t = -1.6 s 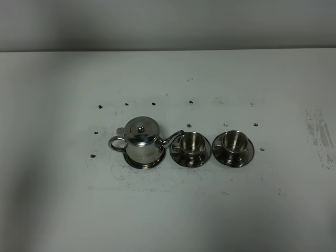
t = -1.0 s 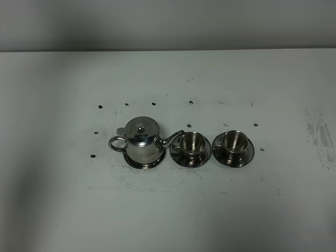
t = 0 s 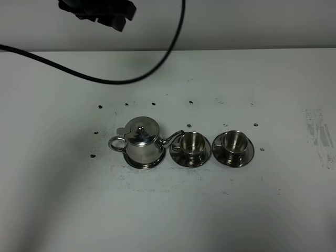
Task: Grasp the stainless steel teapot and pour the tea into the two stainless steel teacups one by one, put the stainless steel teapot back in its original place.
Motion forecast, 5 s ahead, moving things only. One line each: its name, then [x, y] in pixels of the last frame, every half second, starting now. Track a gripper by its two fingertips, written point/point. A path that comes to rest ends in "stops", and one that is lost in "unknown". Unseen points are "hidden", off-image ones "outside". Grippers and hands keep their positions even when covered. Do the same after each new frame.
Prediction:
left gripper: [121, 29]/[108, 19] [126, 61]/[113, 45] [100, 81]/[90, 66] [102, 112]/[92, 97] [110, 125]/[101, 111] [109, 136]/[101, 122] [111, 139]/[102, 125] [112, 142]/[103, 127] [115, 151]/[105, 136] [121, 156]/[111, 141] [116, 159]/[106, 144]

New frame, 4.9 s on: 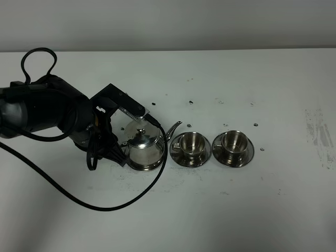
left gripper: [116, 159]/[106, 144] [117, 157]/[107, 142] [114, 151]/[105, 136] [112, 153]/[102, 139] [117, 157]/[104, 146] [121, 161]/[107, 150] [124, 165]/[109, 154] [125, 165]/[111, 153] [126, 166]/[112, 152] [127, 166]/[115, 150] [131, 167]/[119, 149]

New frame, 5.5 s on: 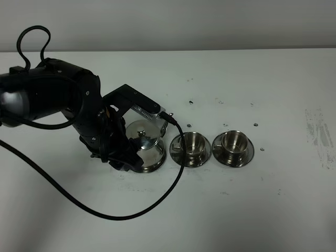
left gripper: [136, 167]/[120, 153] [137, 165]/[120, 151] [137, 161]/[121, 148] [139, 160]/[123, 149] [140, 160]/[124, 149] [141, 161]/[125, 150] [141, 161]/[126, 151] [138, 160]/[127, 152] [134, 158]/[128, 155] stops

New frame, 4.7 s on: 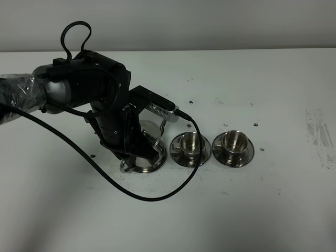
stainless steel teapot: [145, 144] [146, 143] [146, 139] [145, 139] [145, 135] [144, 126] [134, 109] [146, 98] [159, 89] [173, 81] [189, 84]
left gripper: [134, 159]/[130, 156] [135, 158]/[131, 155] [135, 154]/[131, 152] [134, 153]/[129, 151] [133, 149]/[128, 147] [129, 137]/[125, 133] [116, 114]/[113, 110] [126, 101]/[125, 97] [139, 88]/[139, 84] [152, 77]/[153, 73] [169, 77]/[171, 73]

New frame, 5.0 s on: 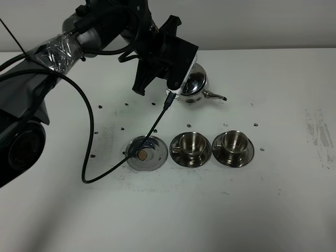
stainless steel teapot: [189, 83] [195, 87] [200, 87] [204, 91] [205, 93] [205, 94] stops
left gripper: [168, 77]/[170, 73] [175, 77]/[178, 74] [181, 77]/[183, 74] [186, 79]/[189, 76] [187, 80]/[190, 77] [189, 81]/[192, 78] [190, 81]/[193, 78] stops

